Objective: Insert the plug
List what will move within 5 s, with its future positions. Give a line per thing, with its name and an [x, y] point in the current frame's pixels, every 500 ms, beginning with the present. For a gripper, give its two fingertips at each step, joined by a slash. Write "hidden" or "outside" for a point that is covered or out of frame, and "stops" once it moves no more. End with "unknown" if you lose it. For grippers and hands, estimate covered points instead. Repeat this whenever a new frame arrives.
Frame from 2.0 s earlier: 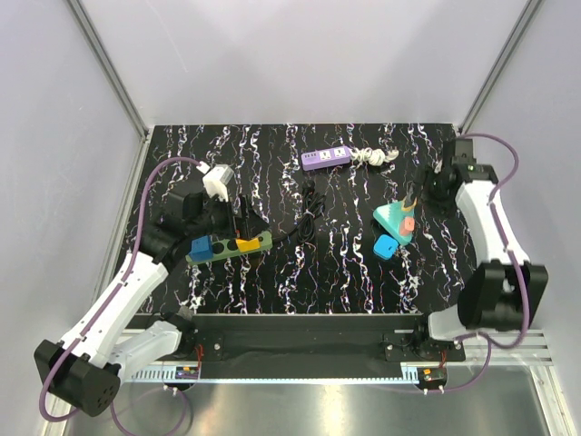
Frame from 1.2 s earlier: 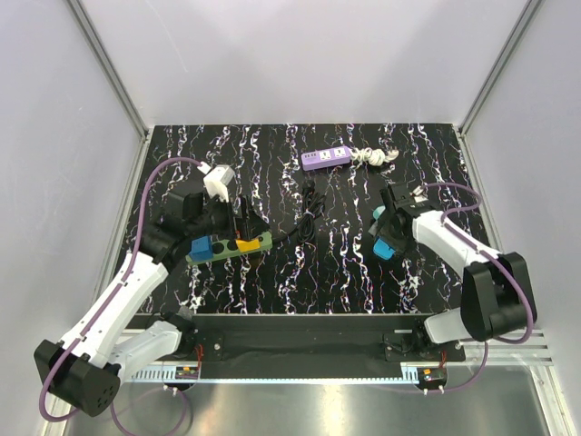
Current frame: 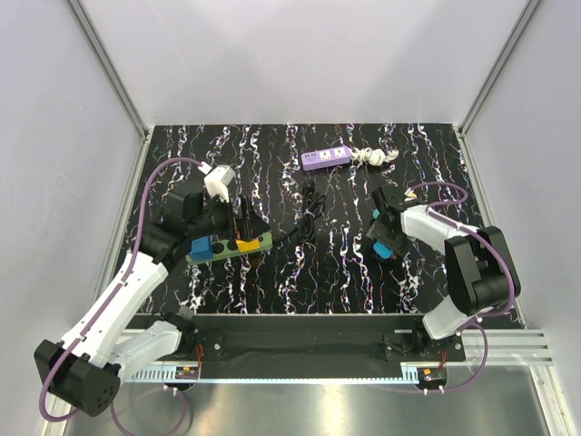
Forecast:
light blue plug: [384, 247] [377, 245] [372, 243] [371, 242] [370, 240] [367, 236] [348, 226] [331, 224] [326, 227] [322, 233] [319, 238]
left gripper: [270, 228]/[265, 224] [271, 230]/[266, 226] [274, 233]/[269, 228] [274, 236]/[270, 231] [275, 236]/[270, 231] [277, 236]/[273, 231] [293, 238]/[287, 231] [310, 237]/[305, 229] [321, 235]/[317, 228] [315, 237]/[321, 227] [311, 237]/[324, 227]
right gripper: [369, 236]/[396, 256] [363, 239]/[388, 252] [365, 240]/[382, 248] [378, 239]/[382, 246] [378, 238]/[381, 245] [375, 235]/[378, 242] [357, 228]/[360, 233] [340, 228]/[343, 232] [335, 230]/[337, 234] [331, 236]/[334, 239] [329, 240]/[332, 244]

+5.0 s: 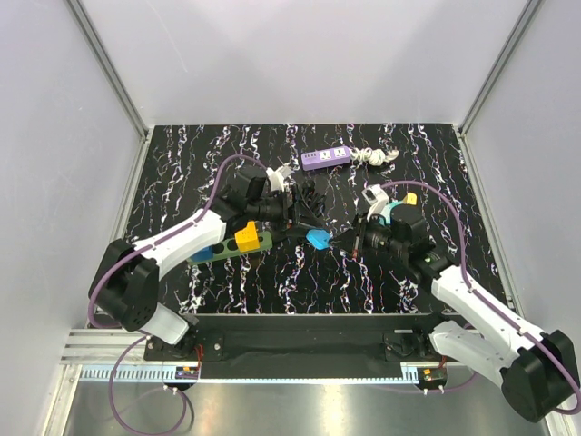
light blue plug: [319, 239] [319, 242] [318, 233] [312, 226] [309, 227] [308, 230] [307, 233] [306, 237] [305, 243] [304, 248] [303, 253]
left gripper: [310, 237]/[324, 227] [311, 248]/[323, 241] [309, 240]/[317, 236] [304, 235]/[310, 231] [302, 238]/[308, 233] [300, 240]/[306, 236] [300, 242]/[305, 238] [301, 246]/[305, 242] [301, 252]/[306, 248] [301, 258]/[306, 255] [302, 260]/[307, 257]
right gripper: [329, 241]/[331, 244] [329, 243]/[331, 247] [326, 241]/[326, 247] [321, 238]/[316, 247] [317, 237]/[313, 245] [315, 237]/[312, 244] [315, 241]/[313, 246] [315, 245]/[314, 249] [314, 250]/[314, 255] [314, 255]/[314, 260] [313, 259]/[314, 264]

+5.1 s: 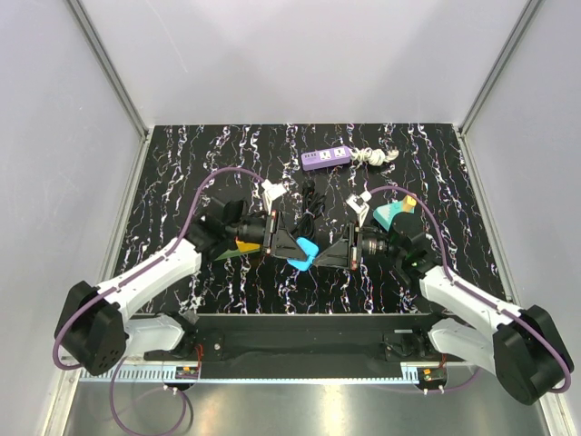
light blue plug: [302, 254] [302, 255] [302, 256] [302, 256] [303, 254] [303, 255] [302, 256] [302, 256] [289, 247] [260, 232] [248, 233]
left gripper: [302, 261]/[308, 258] [302, 262]/[308, 259] [304, 262]/[309, 260] [305, 263]/[311, 260] [307, 262]/[312, 260] [308, 262]/[313, 260] [308, 263]/[314, 261] [308, 263]/[313, 260] [295, 252]/[300, 250] [265, 237]/[271, 234] [251, 239]/[257, 235]
right gripper: [313, 260]/[314, 264] [312, 261]/[313, 265] [312, 261]/[312, 266] [312, 262]/[312, 267] [314, 262]/[311, 269] [315, 262]/[312, 269] [315, 263]/[313, 270] [316, 263]/[313, 270] [319, 241]/[318, 251] [328, 194]/[334, 203] [342, 159]/[347, 170]

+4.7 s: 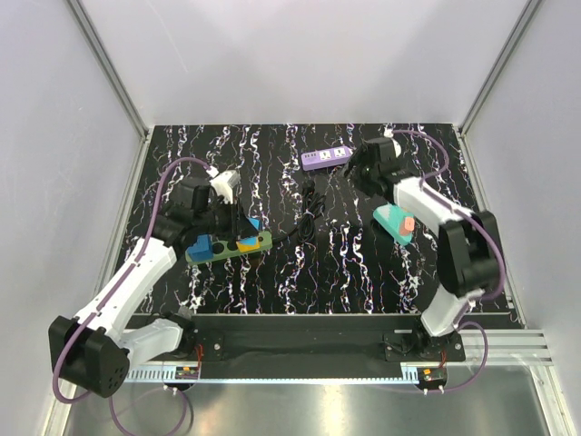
light blue plug: [249, 232] [247, 234] [247, 234] [246, 234] [244, 234] [242, 233] [238, 236] [239, 241] [242, 243] [246, 240] [258, 242]
purple power strip: [326, 158] [326, 158] [323, 155] [319, 159] [328, 171] [325, 167] [324, 208] [326, 283] [336, 293] [326, 280] [324, 275]
bundled black cable: [310, 213] [310, 213] [310, 213] [310, 213] [317, 227] stops
left gripper: [251, 238]/[258, 234] [251, 240]/[257, 236] [251, 241]/[257, 237] [250, 241]/[256, 237] [248, 240]/[254, 236] [245, 238]/[252, 234] [243, 241]/[249, 237] [242, 247]/[249, 242] [246, 249]/[252, 245] [249, 245]/[256, 241] [261, 248]/[268, 244]
right gripper: [345, 165]/[346, 176] [340, 154]/[348, 164] [339, 145]/[345, 159] [339, 147]/[344, 158] [343, 152]/[349, 161] [335, 145]/[343, 152] [332, 181]/[338, 186] [329, 255]/[334, 261] [339, 263]/[348, 270] [336, 251]/[347, 263] [338, 243]/[349, 258]

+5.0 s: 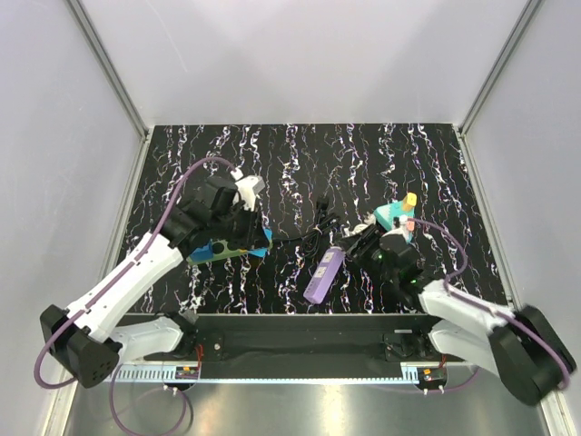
light blue plug: [260, 243] [290, 246] [302, 246] [305, 254] [305, 255] [305, 257] [305, 257] [291, 252] [284, 255] [286, 262] [297, 266]
left gripper: [262, 248]/[270, 244] [292, 252]/[299, 248] [304, 251]/[311, 247] [307, 258]/[314, 255] [306, 259]/[313, 256] [306, 261]/[313, 258] [306, 261]/[313, 258] [292, 256]/[300, 253] [285, 260]/[292, 257] [287, 267]/[295, 263] [299, 271]/[306, 267]
right gripper: [339, 243]/[350, 257] [345, 258]/[352, 266] [328, 259]/[336, 264] [333, 267]/[341, 273] [336, 259]/[346, 268] [330, 251]/[342, 261] [334, 256]/[345, 265] [332, 247]/[344, 256] [331, 244]/[342, 254] [327, 246]/[340, 258] [326, 253]/[339, 264]

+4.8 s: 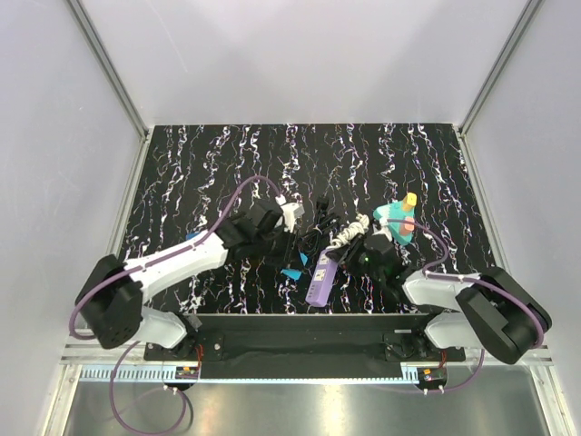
light blue plug: [294, 266] [303, 267] [309, 269] [307, 270] [307, 270] [309, 270] [309, 271] stops
left gripper: [296, 271]/[303, 267] [305, 271]/[312, 268] [310, 271]/[317, 269] [307, 271]/[315, 270] [307, 270]/[316, 269] [308, 270]/[316, 269] [309, 271]/[317, 270] stops

